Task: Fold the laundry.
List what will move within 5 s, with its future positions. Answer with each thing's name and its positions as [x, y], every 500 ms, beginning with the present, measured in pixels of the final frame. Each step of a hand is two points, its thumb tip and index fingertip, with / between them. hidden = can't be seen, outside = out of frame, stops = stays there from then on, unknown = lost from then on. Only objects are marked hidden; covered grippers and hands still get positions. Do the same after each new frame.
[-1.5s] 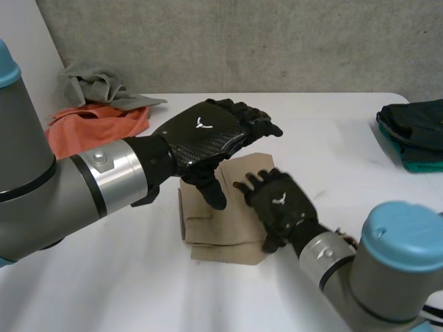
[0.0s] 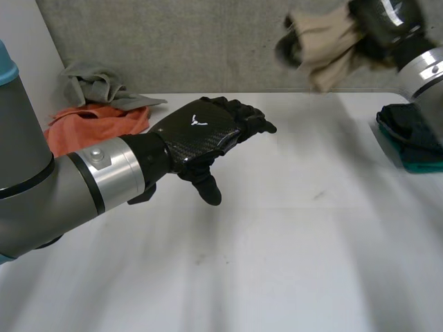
tan shorts: [332, 45] [419, 98] [418, 117] stops
orange towel: [93, 131] [93, 131] [93, 131] [93, 131] [93, 131] [93, 131] [93, 131] [93, 131] [93, 131] [93, 131] [101, 126]
left robot hand: [216, 202]/[274, 130] [216, 204]/[273, 133] [214, 206]/[270, 135] [200, 178]/[245, 105] [120, 90]/[122, 19] [74, 137]/[83, 97] [73, 142]/[80, 113] [71, 147]/[78, 129] [71, 145]/[85, 122] [71, 143]/[93, 116] [84, 119]/[96, 92]
right robot hand: [353, 52]/[339, 17] outside outside outside [318, 150]/[297, 83] [299, 231]/[269, 172] [302, 233]/[272, 174] [305, 234]/[275, 176] [306, 233]/[277, 174] [307, 232]/[278, 173] [313, 229]/[285, 171]

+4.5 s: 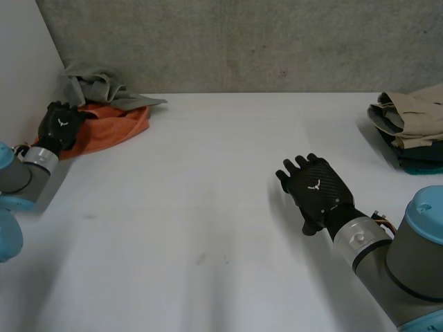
orange towel: [93, 131] [101, 126] [154, 124] [197, 196] [201, 206] [199, 206] [195, 206] [181, 185] [187, 173] [193, 162] [204, 152]
grey towel: [102, 89] [102, 89] hidden [136, 126] [140, 129] [140, 129] [140, 129] [141, 129] [139, 132] [138, 134] [137, 136]
left robot hand: [71, 143]/[93, 116] [84, 119]/[96, 92] [181, 64]/[199, 28] [175, 143]/[203, 73] [121, 159]/[138, 112] [114, 166]/[128, 137] [116, 167]/[129, 149] [107, 109]/[120, 78] [101, 76]/[115, 50] [96, 43]/[110, 22] [98, 38]/[112, 17]
right robot hand: [307, 232]/[278, 173] [313, 229]/[285, 171] [328, 218]/[305, 159] [336, 216]/[313, 154] [289, 244]/[263, 182] [258, 254]/[235, 202] [258, 246]/[237, 210] [299, 216]/[282, 201] [298, 186]/[284, 167] [297, 157]/[286, 132] [301, 142]/[290, 113]

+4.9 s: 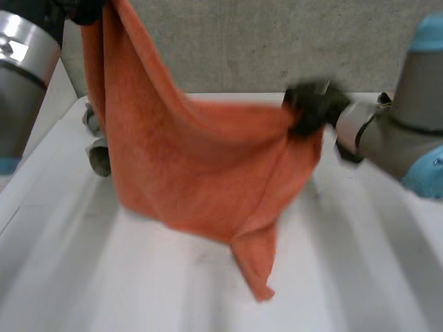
orange towel: [197, 152] [229, 149] [256, 175] [256, 179] [249, 203] [250, 200] [249, 194] [249, 194] [249, 195] [240, 117] [230, 40]
left robot hand: [91, 17]/[105, 0] [125, 120]/[140, 84] [129, 169]/[143, 133] [125, 202]/[142, 170] [95, 212]/[119, 174] [126, 182]/[145, 150] [136, 164]/[151, 133] [127, 186]/[144, 154] [118, 207]/[136, 176] [94, 113]/[111, 96] [70, 19]/[85, 16]
right robot hand: [296, 133]/[288, 105] [318, 178]/[301, 143] [342, 230]/[341, 192] [374, 220]/[367, 201] [420, 210]/[400, 184] [363, 231]/[341, 181] [357, 257]/[336, 206] [371, 238]/[358, 205] [385, 219]/[379, 205] outside outside

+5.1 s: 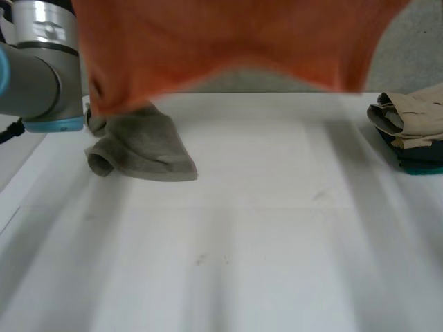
orange towel: [228, 24] [232, 76] [236, 127] [239, 169] [237, 172] [242, 196] [248, 188] [249, 175] [257, 182] [277, 190] [297, 198]
left robot hand: [66, 0]/[80, 0] [80, 78]/[92, 67] [95, 157]/[105, 133] [107, 219]/[115, 187] [90, 210]/[102, 178] [85, 221]/[106, 187] [117, 177]/[133, 151] [136, 144]/[148, 105] [133, 149]/[147, 92] [128, 158]/[140, 97] [123, 168]/[132, 101]
right robot hand: outside outside outside [378, 214]/[376, 204] [385, 222]/[381, 211] [398, 232]/[387, 216] [383, 186]/[371, 166] [369, 157]/[359, 120] [374, 160]/[364, 110] [387, 154]/[376, 117] [400, 148]/[389, 123]

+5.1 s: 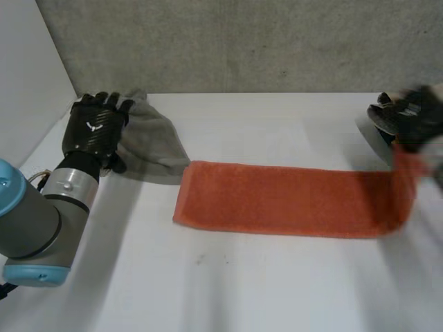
orange towel: [301, 199] [249, 196] [258, 199] [246, 201] [243, 203] [244, 203] [241, 199] [236, 192] [287, 168] [352, 141] [416, 114]
left robot hand: [123, 169]/[131, 102] [121, 172]/[132, 104] [197, 192]/[220, 124] [169, 176]/[185, 108] [197, 202]/[211, 139] [222, 206]/[250, 142] [225, 198]/[266, 129] [230, 202]/[279, 131] [228, 203]/[279, 131] [226, 202]/[276, 130] [223, 201]/[273, 129]
right robot hand: [403, 147]/[391, 124] [216, 190]/[192, 159] [325, 223]/[320, 203] [246, 221]/[231, 195] [254, 217]/[237, 176] [277, 221]/[257, 165] [268, 221]/[246, 170] [256, 216]/[237, 180] outside outside outside

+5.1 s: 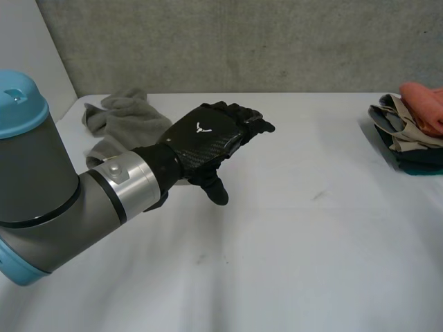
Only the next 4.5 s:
grey towel: [137, 139] [137, 139] [137, 139] [137, 139] [137, 139] [147, 140] [197, 158] [242, 211] [250, 204] [280, 174]
left robot hand: [223, 201]/[273, 129] [185, 165]/[221, 96] [146, 129]/[169, 62] [133, 131]/[147, 83] [136, 154]/[146, 130] [157, 149]/[168, 126] [222, 134]/[236, 99] [175, 174]/[194, 119] [135, 188]/[149, 156] [109, 131]/[120, 102]
right robot hand: outside outside [339, 86]/[329, 8] [331, 145]/[313, 76] [320, 225]/[293, 168] [324, 227]/[298, 169] [335, 219]/[311, 160] [338, 233]/[314, 175] [349, 236]/[331, 187] [391, 138]/[371, 100]

